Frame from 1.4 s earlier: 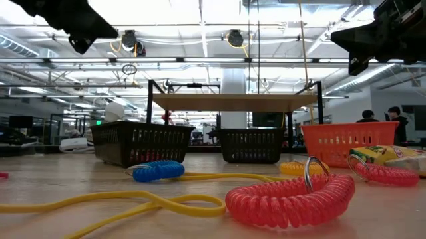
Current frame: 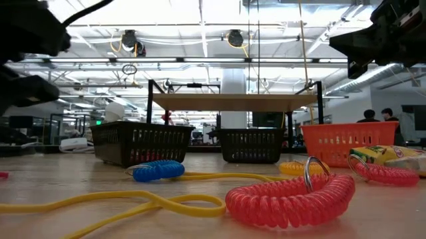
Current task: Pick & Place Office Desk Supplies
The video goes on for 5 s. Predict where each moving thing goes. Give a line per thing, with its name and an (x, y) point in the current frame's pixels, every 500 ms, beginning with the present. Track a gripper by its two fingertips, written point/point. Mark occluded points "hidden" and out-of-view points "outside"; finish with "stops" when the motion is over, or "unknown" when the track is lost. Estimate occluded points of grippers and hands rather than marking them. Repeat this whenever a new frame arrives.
pink shoelace: (3, 175) (3, 175) (3, 175) (3, 175) (5, 174) (5, 173) (10, 150) (15, 127) (22, 139) (28, 178) (28, 178)
red shoelace: hidden hidden hidden hidden hidden hidden hidden hidden (12, 134) (17, 170) (17, 170)
robot's left gripper: outside outside outside outside outside outside (57, 2)/(57, 2) outside (12, 61)/outside (36, 100)/outside (49, 148)/(20, 146)

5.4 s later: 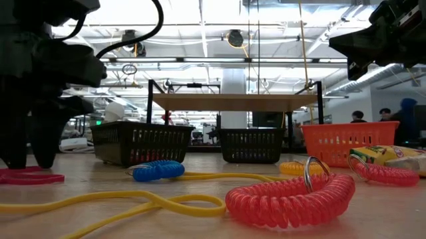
pink shoelace: (28, 178) (28, 178) (28, 178) (40, 176) stops
red shoelace: (17, 170) (17, 171) (16, 150) (59, 71) (67, 44) (74, 46) (87, 60) (87, 54) (109, 31) (133, 61) (133, 109)
robot's left gripper: (46, 177)/(19, 180) (37, 184)/(25, 187) (41, 140)/(41, 140) (76, 22)/(76, 22) outside outside (84, 17)/(84, 17) (85, 20)/(85, 20) outside (147, 47)/(147, 47) (148, 105)/(148, 105)

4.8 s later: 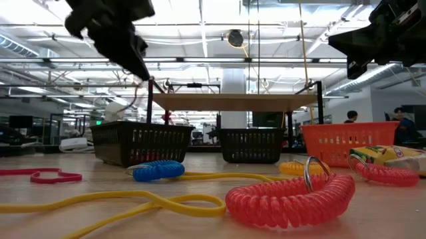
red shoelace: (132, 98) (134, 126) (137, 148) (139, 151) (141, 154) stops
robot's left gripper: (149, 80)/(149, 80) (144, 131)/(144, 131) (144, 145)/(144, 145) (146, 143)/(140, 145) (151, 50)/(141, 45) outside (125, 16)/(125, 16) (115, 46)/(115, 46) (114, 72)/(114, 72) (113, 53)/(113, 53) (112, 70)/(112, 70)
robot's right gripper: (331, 60)/(330, 60) (331, 60)/(330, 60) (331, 61)/(330, 61) (331, 61)/(330, 61) (331, 63)/(330, 64) (331, 60)/(330, 60) (331, 62)/(330, 63) (330, 63)/(330, 63) (328, 65)/(328, 65) (328, 62)/(327, 62) (313, 49)/(313, 49)

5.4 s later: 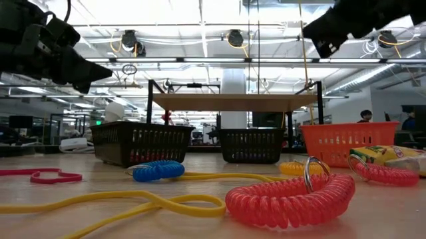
yellow coil keychain: (304, 169) (304, 169) (304, 169) (309, 168) (319, 168) (320, 168) (324, 169) (326, 170) hidden hidden hidden
robot's left gripper: (111, 74)/(111, 74) (112, 77)/(112, 77) (113, 77)/(112, 77) (112, 79)/(112, 79) (112, 80)/(112, 80) stops
robot's right gripper: (300, 35)/(300, 35) (318, 65)/(310, 81) (283, 104)/(270, 110) (285, 159)/(271, 158) (289, 193)/(276, 187) (287, 143)/(273, 142) (317, 178)/(302, 174) (314, 185)/(305, 183) (300, 167)/(299, 167) (277, 24)/(276, 25) outside

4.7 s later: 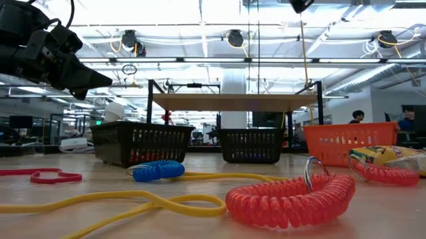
yellow coil keychain: hidden hidden (336, 14) (328, 18) (304, 23) (280, 27) (267, 67) (263, 108) (257, 124) (252, 135) (252, 149)
robot's right gripper: outside outside (332, 28)/(332, 29) (333, 33)/(333, 33) (319, 16)/(319, 17) (281, 24)/(281, 24) (262, 72)/(262, 72) (258, 109)/(258, 109) (251, 112)/(251, 113) (249, 135)/(249, 134) (247, 128)/(250, 127)

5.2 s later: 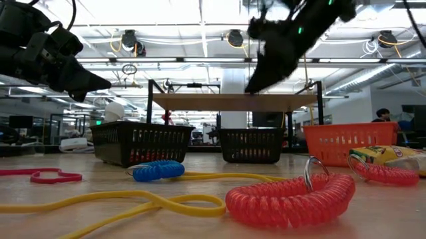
robot's left gripper: (110, 86)/(110, 85) (112, 80)/(112, 80) (112, 79)/(112, 79) (117, 78)/(117, 78) (115, 88)/(115, 88) (116, 84)/(116, 84) (115, 84)/(115, 84) (115, 84)/(115, 84) (113, 90)/(113, 90) stops
robot's right gripper: (242, 95)/(247, 97) (264, 26)/(264, 26) (299, 40)/(299, 41) (317, 21)/(317, 21) (319, 30)/(319, 30) (327, 34)/(327, 34) (324, 47)/(324, 47) (324, 51)/(323, 51) (323, 46)/(321, 49) (374, 34)/(372, 36) outside

